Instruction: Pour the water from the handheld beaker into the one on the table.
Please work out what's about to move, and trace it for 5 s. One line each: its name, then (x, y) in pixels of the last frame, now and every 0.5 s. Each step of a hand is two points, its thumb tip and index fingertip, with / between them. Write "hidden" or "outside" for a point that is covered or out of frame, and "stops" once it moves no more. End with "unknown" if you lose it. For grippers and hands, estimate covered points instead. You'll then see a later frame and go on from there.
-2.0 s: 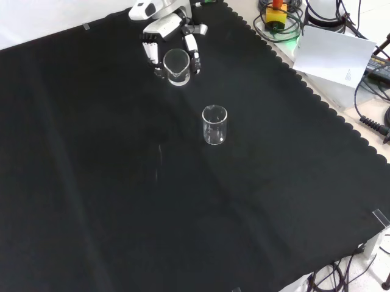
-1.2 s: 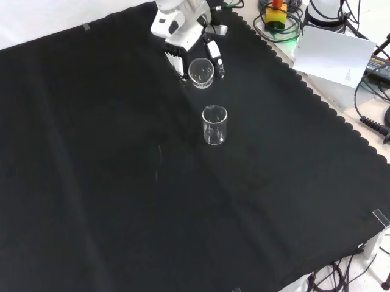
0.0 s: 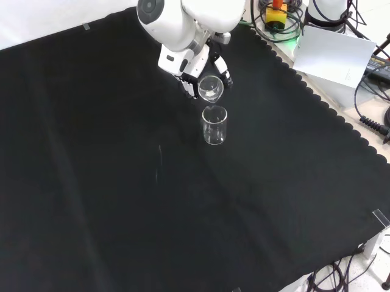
white five-fingered robot hand: (230, 85)/(196, 98) (233, 85)/(198, 98) (234, 84)/(199, 99) (235, 84)/(200, 100) (235, 84)/(200, 100) (235, 85)/(201, 102) stops

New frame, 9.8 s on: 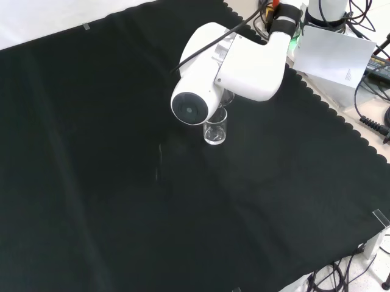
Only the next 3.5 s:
clear glass beaker: (222, 89) (222, 90) (222, 90) (222, 90) (222, 90) (221, 90) (215, 86) (207, 80)
white five-fingered robot hand: (240, 86)/(207, 101) (240, 87)/(207, 102) (240, 87)/(206, 102) (240, 87)/(206, 102) (240, 88)/(206, 102) (239, 87)/(205, 101) (234, 84)/(199, 96) (226, 82)/(190, 90)

